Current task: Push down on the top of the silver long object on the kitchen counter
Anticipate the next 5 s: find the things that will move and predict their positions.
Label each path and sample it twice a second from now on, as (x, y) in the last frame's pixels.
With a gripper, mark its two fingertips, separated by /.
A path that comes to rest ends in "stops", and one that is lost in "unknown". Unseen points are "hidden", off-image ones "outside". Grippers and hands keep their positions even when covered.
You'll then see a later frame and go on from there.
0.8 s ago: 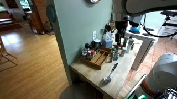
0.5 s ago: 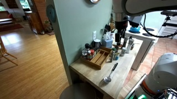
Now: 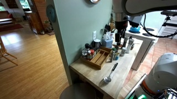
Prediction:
gripper: (123, 38)/(119, 45) (122, 37)/(117, 42) (117, 40)/(114, 42) (115, 44)/(115, 44) (116, 47)/(116, 47) (116, 47)/(116, 47) (115, 49)/(115, 49) (114, 51)/(114, 51) stops

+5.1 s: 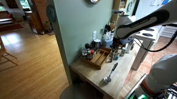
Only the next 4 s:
gripper: (113, 51)/(113, 51) (113, 52)/(113, 52) (113, 52)/(113, 52) (112, 52)/(112, 52) (112, 52)/(112, 52) (113, 52)/(113, 52) (114, 52)/(114, 52) (115, 52)/(115, 52) (117, 49)/(116, 49)

